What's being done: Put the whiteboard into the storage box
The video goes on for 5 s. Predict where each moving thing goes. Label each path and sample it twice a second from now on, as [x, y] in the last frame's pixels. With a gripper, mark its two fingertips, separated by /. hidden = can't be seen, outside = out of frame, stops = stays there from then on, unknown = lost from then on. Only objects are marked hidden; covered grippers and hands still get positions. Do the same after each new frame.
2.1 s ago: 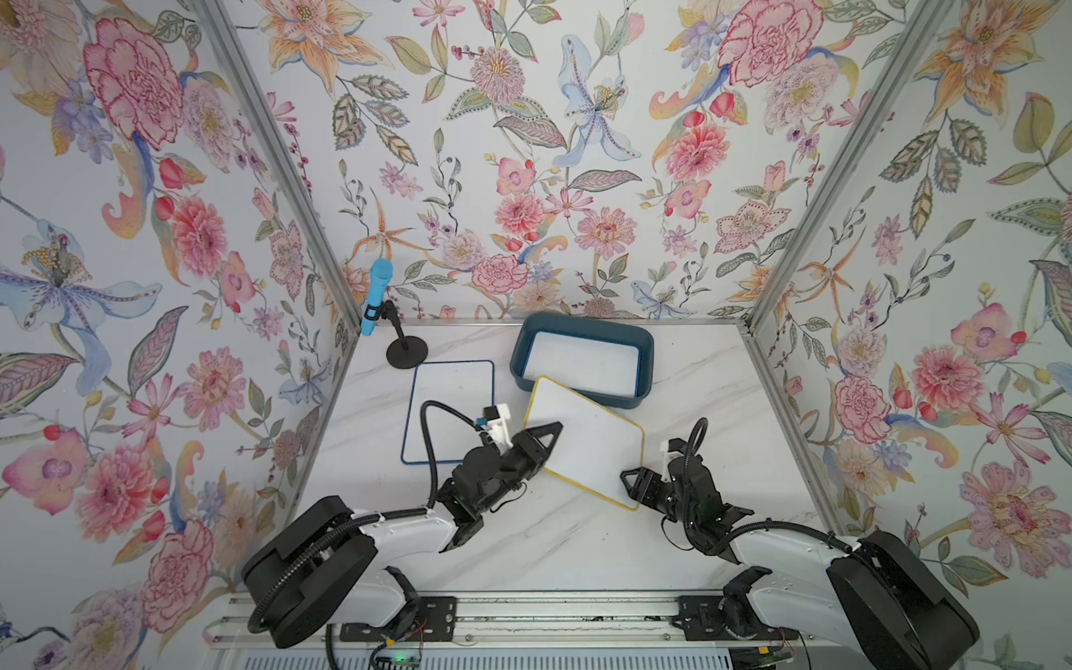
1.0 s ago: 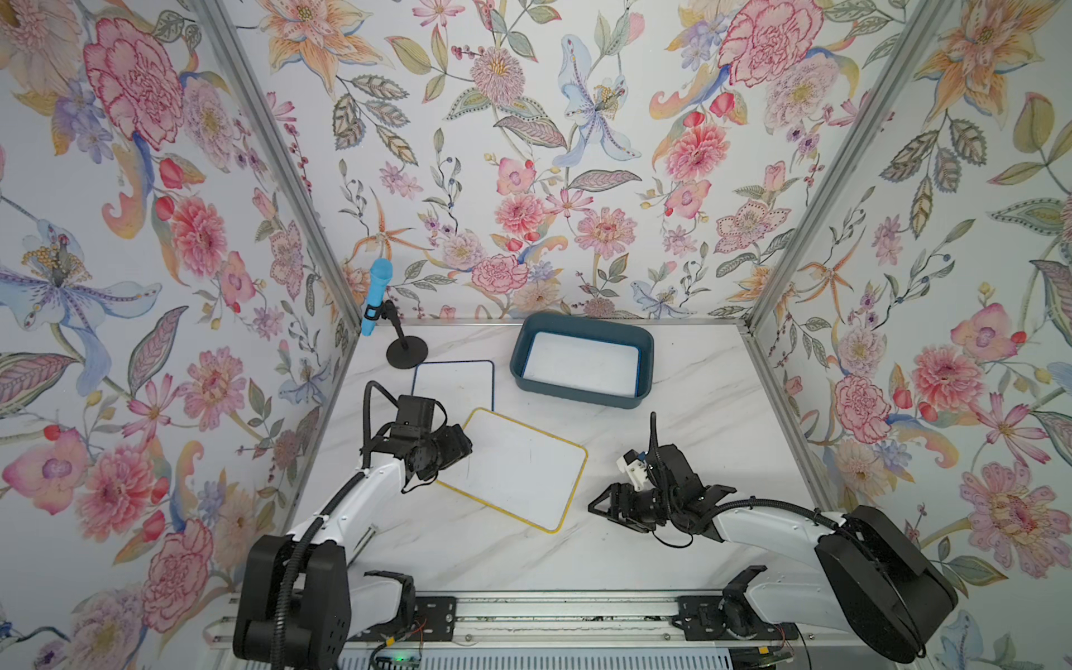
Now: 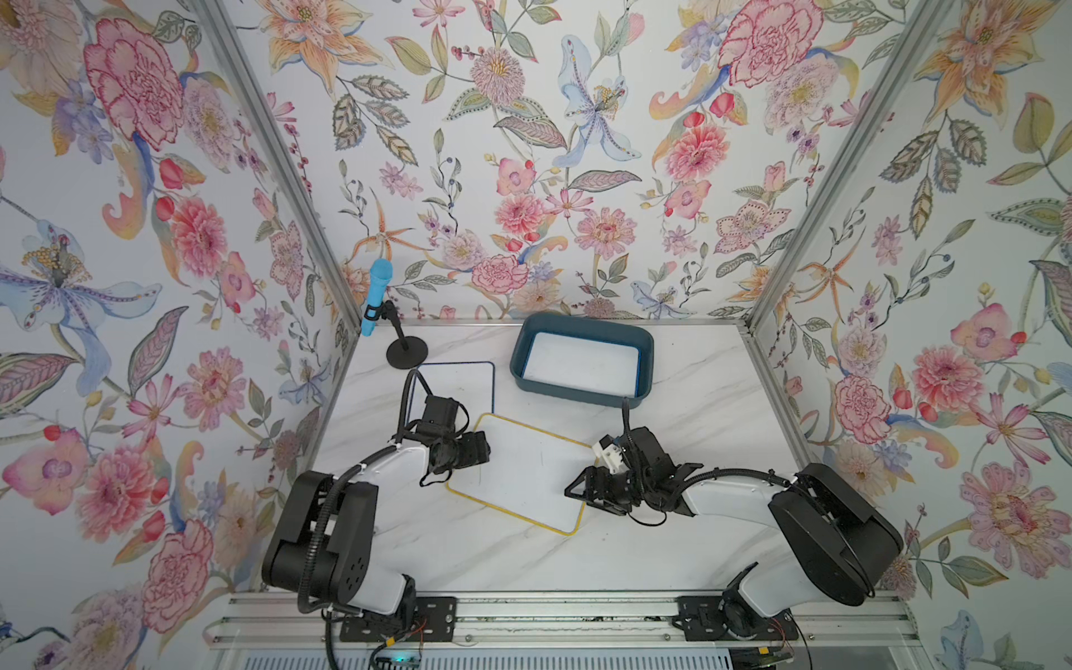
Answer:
yellow-framed whiteboard: [523, 474] [522, 481] [525, 483] [542, 480] [539, 479] [538, 481] [544, 478] [552, 438] [559, 371] [575, 339] [587, 320]
robot's left gripper: [459, 460]/[490, 452] [457, 478]/[487, 469] [460, 492]/[489, 485] [488, 518]/[512, 504] [504, 510]/[522, 495] [496, 502]/[519, 487] [492, 493]/[503, 486] [506, 467]/[507, 466] [518, 374]/[519, 374] [544, 337]/[545, 337] [557, 304]/[558, 304]
robot's right gripper: [566, 493]/[587, 503] [570, 494]/[591, 504] [575, 486]/[595, 496] [586, 459]/[606, 465] [579, 467]/[599, 470] [591, 487]/[610, 492] [597, 495]/[616, 501] [616, 499]/[637, 507] [640, 476]/[664, 488] [646, 467]/[669, 479] [646, 466]/[669, 480]

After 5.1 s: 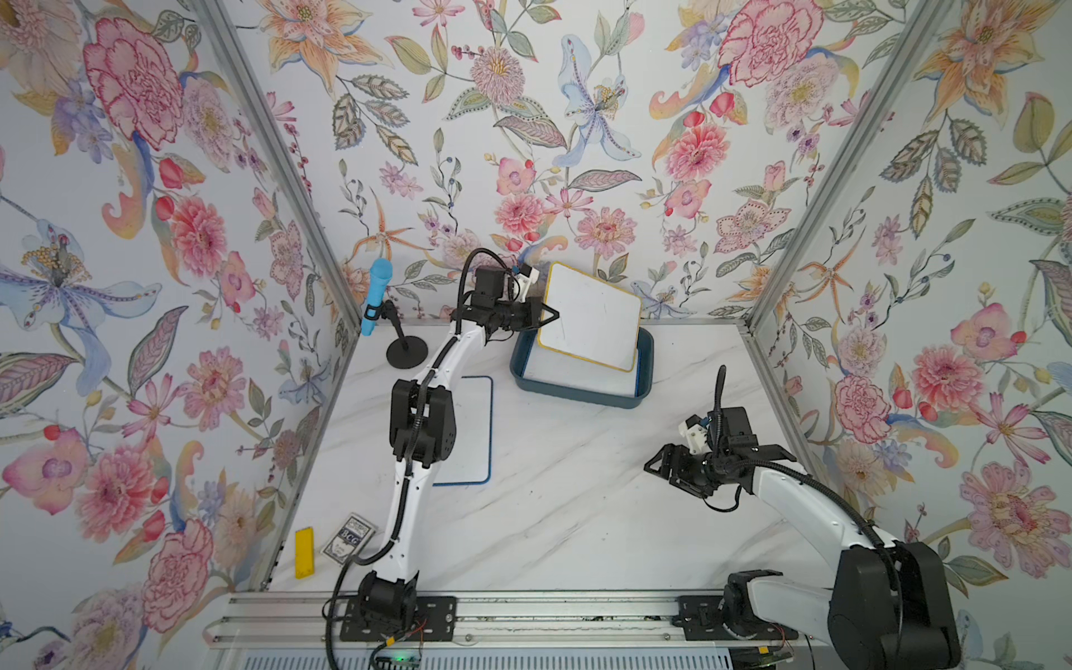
yellow-framed whiteboard: [590, 317] [590, 336] [593, 358] [599, 392] [596, 423] [589, 426] [587, 430] [585, 422] [593, 402] [600, 392] [600, 392]
teal storage box: [581, 358] [581, 359] [586, 374] [595, 405] [598, 427] [591, 427] [591, 426] [588, 418] [598, 398] [605, 389] [605, 389]
robot's left gripper: [557, 314]/[558, 313] [554, 342]/[555, 341] [552, 360]/[553, 360] [558, 411]/[559, 411] [547, 411]/[564, 408] [527, 399]/[555, 396] [503, 386]/[533, 384] [510, 416]/[521, 415] [524, 397]/[529, 396] [526, 385]/[555, 379] [426, 428]/[460, 413]
robot's right gripper: [646, 467]/[669, 480] [645, 468]/[668, 481] [645, 468]/[668, 481] [645, 470]/[668, 483] [647, 472]/[671, 486] [647, 467]/[670, 481] [651, 461]/[664, 470] [655, 440]/[657, 441] [655, 402]/[659, 404] [652, 375]/[681, 392] [665, 371]/[698, 386]

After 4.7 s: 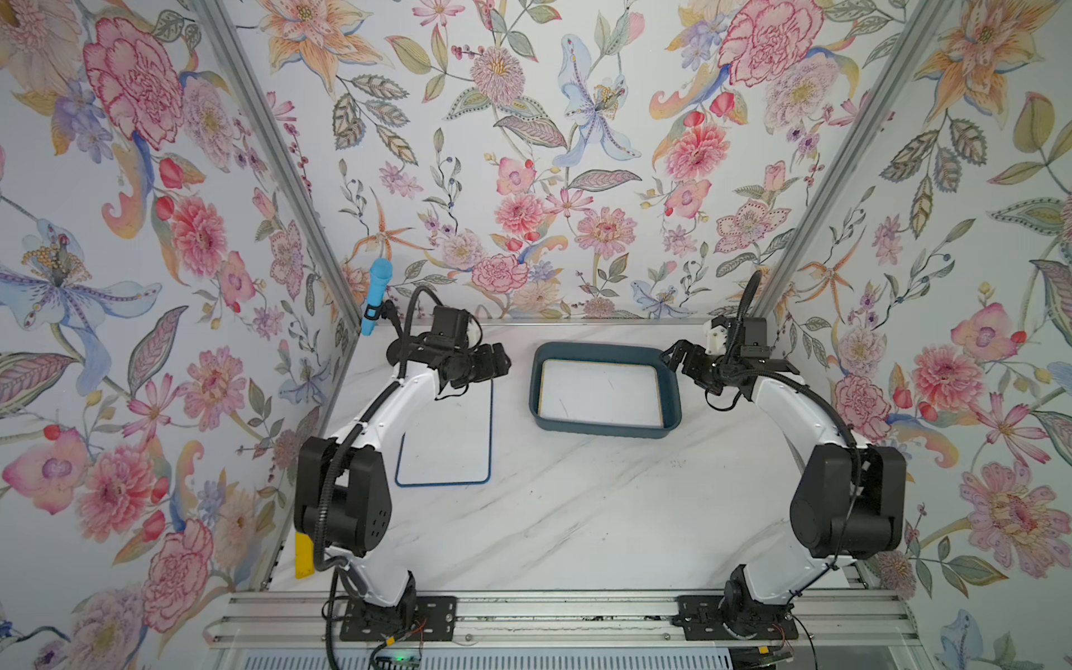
blue-framed whiteboard: [446, 429] [446, 429] [446, 429] [446, 429] [469, 435] [479, 437] [479, 437] [479, 437] [486, 442] [522, 465] [548, 478]
robot's left gripper: [477, 373]/[508, 363] [411, 451]/[444, 434] [393, 446]/[424, 425] [397, 450]/[426, 428] [434, 475]/[467, 459] [427, 457]/[462, 442] [419, 397]/[455, 396] [425, 383]/[458, 383] [433, 401]/[465, 401] [448, 454]/[480, 448] [478, 477]/[509, 471]
robot's right gripper: [661, 356]/[691, 373] [650, 405]/[686, 416] [631, 442]/[668, 451] [619, 453]/[656, 460] [618, 459]/[654, 466] [616, 464]/[652, 472] [600, 472]/[635, 483] [593, 473]/[628, 485] [588, 480]/[622, 491] [586, 496]/[618, 506] [583, 494]/[611, 505]

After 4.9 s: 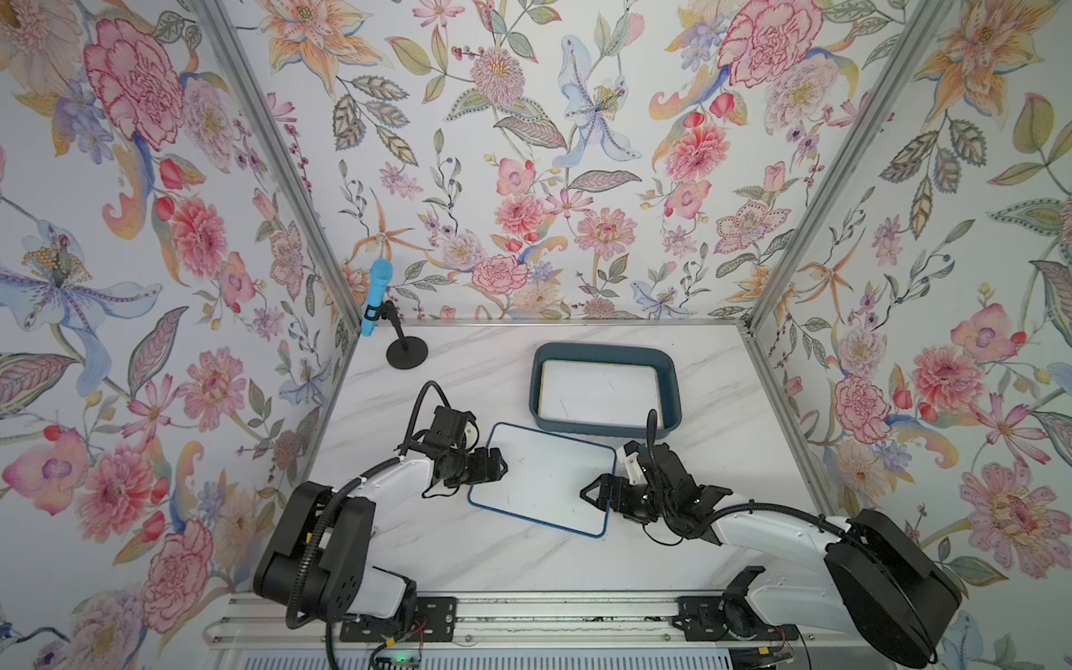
blue-framed whiteboard: [543, 477] [568, 482] [580, 476] [593, 476] [600, 477] [591, 482] [579, 484] [574, 484] [580, 479] [589, 471] [593, 464]
robot's left gripper: [477, 475]/[507, 470] [500, 481]/[526, 472] [513, 479]/[533, 468] [526, 488]/[536, 479] [538, 490]/[548, 484] [525, 502]/[537, 497] [505, 488]/[531, 481] [485, 488]/[520, 484] [516, 481]/[548, 472] [525, 480]/[552, 462] [530, 478]/[552, 456]
robot's right gripper: [581, 494]/[609, 504] [608, 493]/[635, 506] [617, 485]/[645, 497] [627, 477]/[657, 488] [638, 474]/[667, 485] [631, 478]/[657, 487] [621, 496]/[645, 505] [621, 499]/[643, 510] [626, 492]/[649, 503] [631, 479]/[656, 489] [635, 476]/[659, 485]

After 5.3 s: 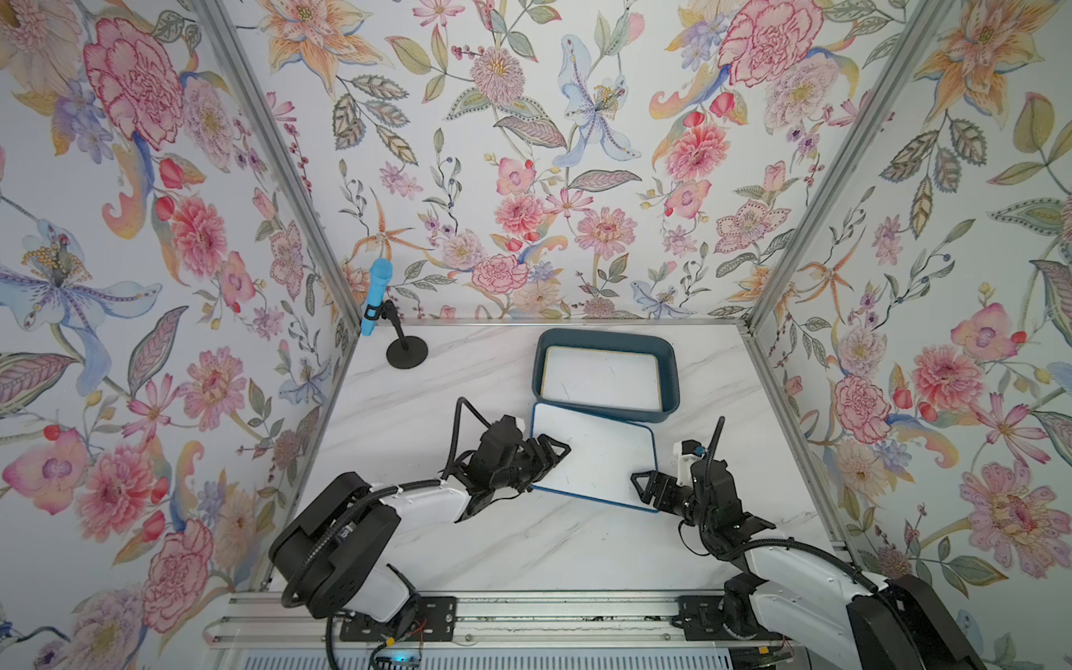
blue-framed whiteboard: [593, 456] [598, 454] [580, 464] [575, 467] [579, 461] [580, 456] [580, 453] [569, 452] [563, 423] [577, 370] [599, 327]
robot's left gripper: [554, 467]/[571, 449] [569, 466]/[583, 451] [537, 476]/[558, 464] [517, 474]/[540, 468] [523, 459]/[542, 457] [524, 451]/[535, 452] [529, 444]/[533, 444] [520, 448]/[523, 448] [517, 420]/[518, 420] [529, 376]/[530, 375] [552, 336]/[553, 336]
robot's right gripper: [631, 478]/[656, 487] [631, 484]/[655, 492] [622, 503]/[643, 510] [619, 503]/[639, 511] [618, 503]/[637, 510] [618, 503]/[637, 510] [617, 503]/[636, 510] [624, 499]/[647, 511] [645, 469]/[667, 486] [650, 467]/[671, 487] [655, 455]/[677, 475]

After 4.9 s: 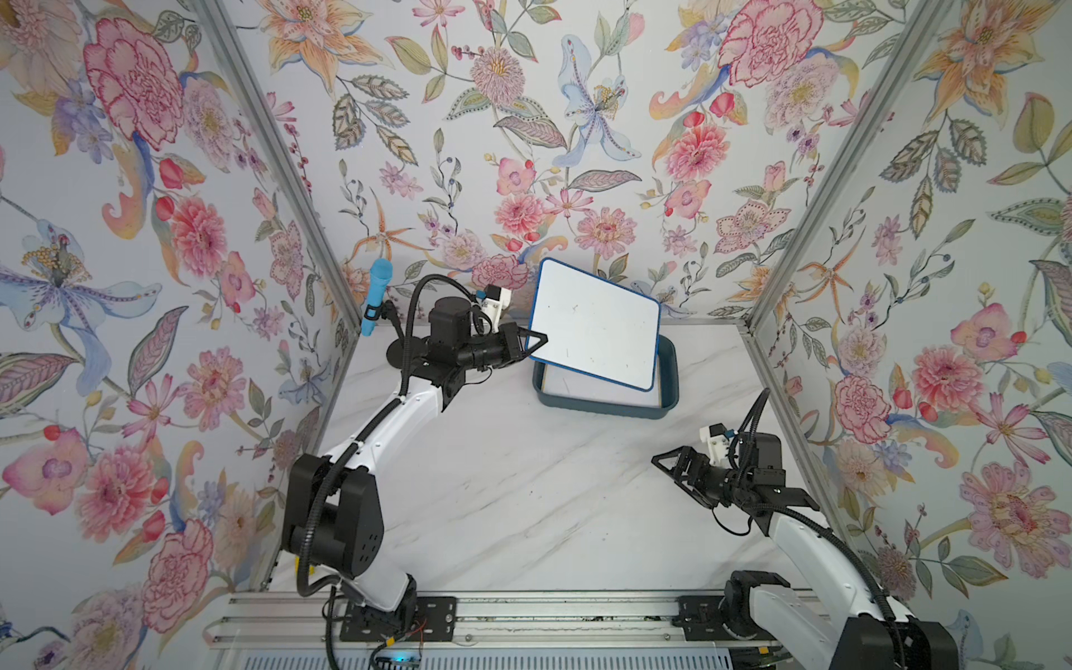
blue-framed whiteboard: [595, 325] [612, 332] [616, 343] [610, 354] [600, 365] [601, 365] [602, 368] [605, 368] [600, 377] stops
robot's left gripper: [545, 337]/[546, 337] [572, 335]/[573, 334] [579, 343]/[580, 342] [572, 378]/[573, 377] [563, 397]/[564, 396] [564, 392]/[565, 392] [566, 396]/[567, 395] [569, 384]/[571, 383] [553, 401]/[565, 395] [541, 395]/[560, 390] [526, 384]/[550, 384]
robot's right gripper: [653, 459]/[675, 479] [665, 445]/[687, 468] [672, 442]/[695, 466] [679, 423]/[704, 448] [676, 423]/[701, 446] [672, 427]/[699, 450] stops

